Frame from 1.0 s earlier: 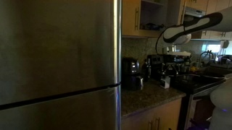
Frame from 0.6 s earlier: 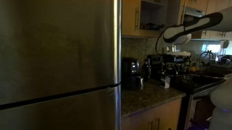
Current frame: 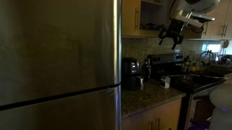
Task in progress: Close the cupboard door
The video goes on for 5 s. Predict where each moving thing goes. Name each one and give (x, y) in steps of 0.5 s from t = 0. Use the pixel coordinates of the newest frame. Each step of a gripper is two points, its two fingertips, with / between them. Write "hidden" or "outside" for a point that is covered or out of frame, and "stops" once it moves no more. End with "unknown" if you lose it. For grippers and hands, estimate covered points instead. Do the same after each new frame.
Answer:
wooden cupboard door with bar handle: (175, 17) (175, 17) (175, 17) (175, 17) (175, 17) (171, 17) (166, 17) (161, 17) (160, 17) (159, 17) (158, 17)
gripper: (172, 50)/(160, 45) (187, 39)/(174, 33) (190, 33)/(180, 25) (199, 26)/(192, 16) (188, 26)/(184, 17) (179, 26)/(176, 16) (165, 26)/(162, 16) (157, 27)/(153, 18) (162, 20)/(160, 10) (184, 11)/outside (164, 24)/(163, 15)

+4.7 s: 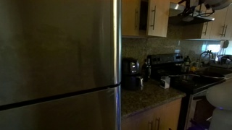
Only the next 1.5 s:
gripper: (178, 15)/(178, 4) (157, 26)/(156, 18) (151, 23)/(151, 15) (154, 24)/(152, 16)

